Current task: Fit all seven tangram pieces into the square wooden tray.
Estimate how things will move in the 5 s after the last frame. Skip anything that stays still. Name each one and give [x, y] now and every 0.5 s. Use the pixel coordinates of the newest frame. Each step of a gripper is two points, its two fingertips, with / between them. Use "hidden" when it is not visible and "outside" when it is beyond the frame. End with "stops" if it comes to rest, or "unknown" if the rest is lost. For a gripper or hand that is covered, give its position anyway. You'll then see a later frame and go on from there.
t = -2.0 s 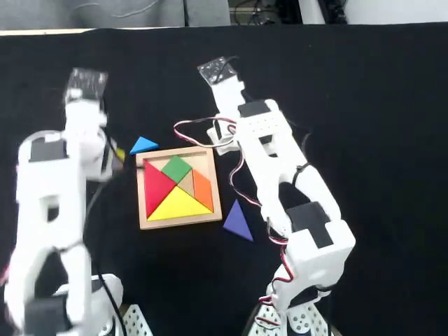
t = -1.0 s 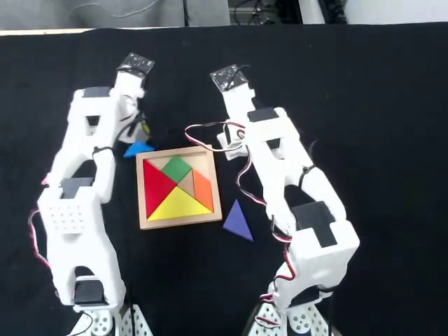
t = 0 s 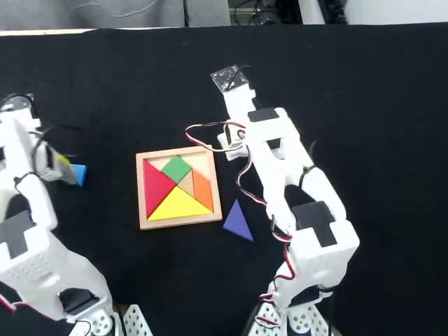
small blue triangle: [78, 173] [78, 173] [78, 173] [78, 173] [78, 178] [80, 182] [83, 183] [85, 181] stops
purple triangle: [238, 223] [238, 223] [238, 223] [238, 223] [237, 223] [237, 223] [237, 222] [239, 217] [241, 208] stops
square wooden tray: [178, 187] [178, 187] [178, 187] [178, 187] [178, 187] [178, 187] [178, 187] [180, 184] [182, 180] stops
left gripper: [77, 178]/[72, 183] [83, 169]/[70, 182] [89, 160]/[68, 181] [89, 158]/[68, 180] [86, 162]/[68, 181] [94, 162]/[72, 183] [96, 163]/[69, 186] [97, 164]/[70, 187] [103, 163]/[75, 186] stops
right gripper: [230, 153]/[240, 148] [235, 179]/[247, 173] [241, 206]/[255, 197] [240, 225]/[252, 211] [235, 232]/[245, 215] [233, 234]/[243, 216] [233, 234]/[243, 215] [238, 227]/[249, 209] [248, 216]/[259, 198] [246, 212]/[256, 194] [241, 211]/[251, 195]

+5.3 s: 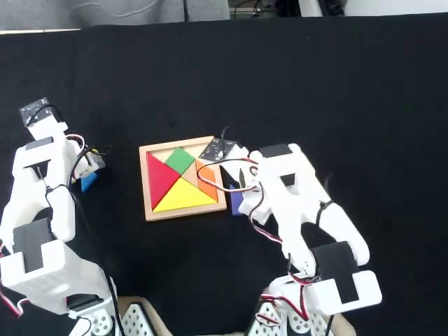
small blue triangle: [86, 178] [83, 183] [83, 184] [83, 184] [83, 185] [83, 186] [82, 187] [81, 189] stops
purple triangle: [241, 204] [236, 195] [233, 177] [230, 171] [230, 170] [230, 169] [230, 166] [230, 162] [230, 159] stops
left gripper: [102, 160]/[76, 181] [94, 165]/[74, 183] [94, 165]/[74, 183] [99, 166]/[75, 184] [109, 173]/[76, 185] [103, 173]/[76, 185] [103, 177]/[75, 186] [105, 183]/[74, 187] [107, 188]/[73, 188] [104, 191]/[73, 188] [102, 190]/[73, 188]
right gripper: [240, 211]/[251, 195] [236, 202]/[246, 188] [232, 184]/[243, 170] [229, 179]/[241, 165] [228, 183]/[240, 166] [232, 181]/[243, 165] [234, 176]/[244, 161] [234, 170]/[245, 156] [234, 166]/[245, 153] stops

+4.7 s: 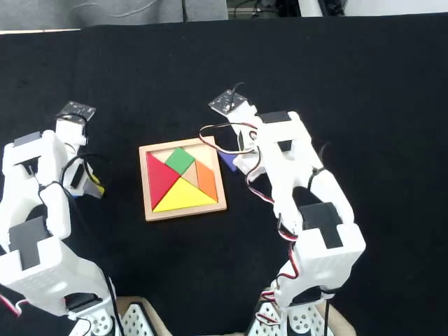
purple triangle: [230, 159] [229, 158] [228, 157] [227, 156] hidden [233, 174] [243, 171] [252, 168] [253, 168] [253, 168] [257, 161]
left gripper: [103, 192]/[73, 188] [102, 190]/[74, 188] [101, 189]/[75, 188] [100, 188]/[76, 188] [100, 188]/[76, 188] [99, 187]/[76, 188] [130, 168]/[109, 165] [160, 148]/[142, 142] [161, 149]/[144, 143] [160, 150]/[144, 143] [158, 158]/[144, 144]
right gripper: [234, 166]/[245, 153] [233, 166]/[242, 152] [231, 167]/[239, 151] [229, 167]/[235, 150] [224, 171]/[230, 154] [230, 170]/[237, 153] [235, 170]/[244, 155] [239, 169]/[251, 157] [241, 169]/[252, 157] [241, 169]/[252, 157] [245, 164]/[256, 151]

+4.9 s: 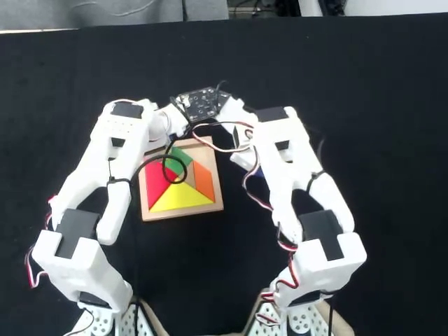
purple triangle: [253, 167] [271, 137] [249, 135] [214, 141] [204, 144] hidden hidden hidden hidden [200, 153] [200, 153]
left gripper: [158, 150]/[143, 143] [158, 187]/[148, 148] [123, 160]/[92, 148] [84, 170]/[51, 179] [86, 185]/[55, 197] [92, 187]/[62, 197] [92, 186]/[62, 197] [92, 186]/[62, 197] [86, 177]/[54, 188] [79, 168]/[46, 177] [74, 161]/[41, 166]
right gripper: [241, 169]/[252, 156] [261, 143]/[273, 130] [240, 141]/[251, 129] [210, 149]/[219, 135] [201, 152]/[210, 138] [196, 157]/[204, 142] [190, 165]/[197, 148] [190, 171]/[199, 149] [227, 140]/[240, 123] [260, 121]/[276, 109] [284, 147]/[298, 133]

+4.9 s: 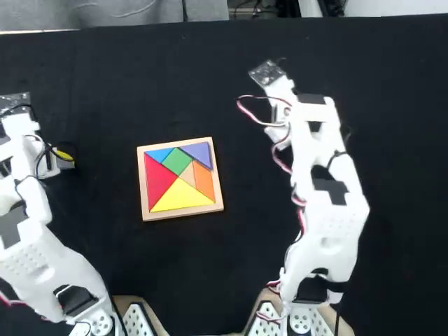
left gripper: [74, 160]/[41, 166] [74, 163]/[41, 166] [65, 170]/[37, 173] [99, 163]/[66, 173] [128, 176]/[92, 184] [124, 161]/[84, 167] [87, 138]/[32, 146] [81, 142]/[25, 152] [106, 159]/[61, 169] [120, 170]/[80, 180] [129, 204]/[92, 210]
right gripper: [274, 144]/[289, 131] [328, 161]/[335, 144] [343, 183]/[351, 166] [243, 160]/[255, 145] [200, 167]/[211, 154] [216, 147]/[230, 134] [290, 152]/[303, 146] [335, 165]/[345, 163] [354, 158]/[362, 156] [292, 156]/[302, 155] [272, 192]/[281, 190]

